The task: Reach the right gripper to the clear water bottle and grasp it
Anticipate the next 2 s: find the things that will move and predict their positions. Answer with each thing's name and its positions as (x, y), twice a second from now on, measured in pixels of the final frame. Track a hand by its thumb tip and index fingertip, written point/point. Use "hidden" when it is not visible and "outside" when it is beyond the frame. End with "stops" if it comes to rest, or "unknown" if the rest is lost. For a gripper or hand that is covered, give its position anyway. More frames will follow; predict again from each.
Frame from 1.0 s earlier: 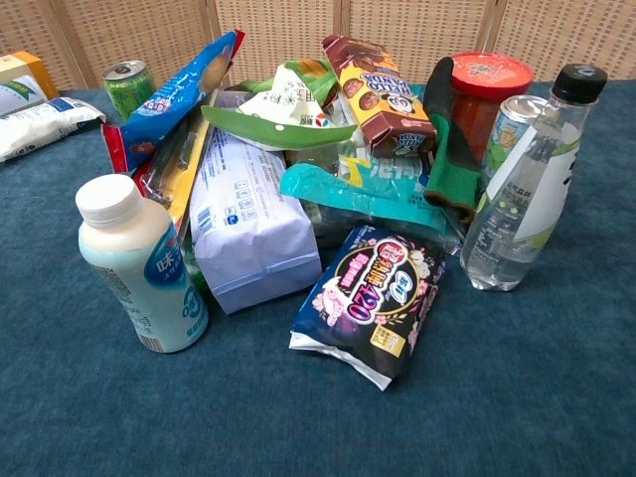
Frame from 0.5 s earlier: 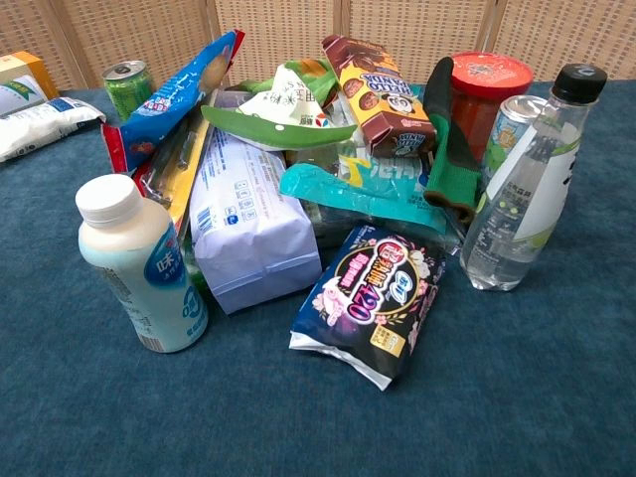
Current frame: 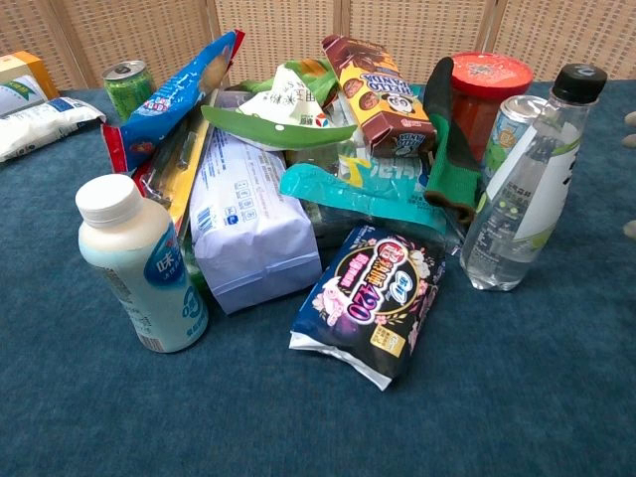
clear water bottle with black cap: (528, 187) (528, 187) (528, 187) (541, 187) (573, 107)
right robot hand: (624, 230)/(626, 118) (556, 223)/(575, 131) (535, 188)/(582, 102) (545, 180)/(572, 120) outside

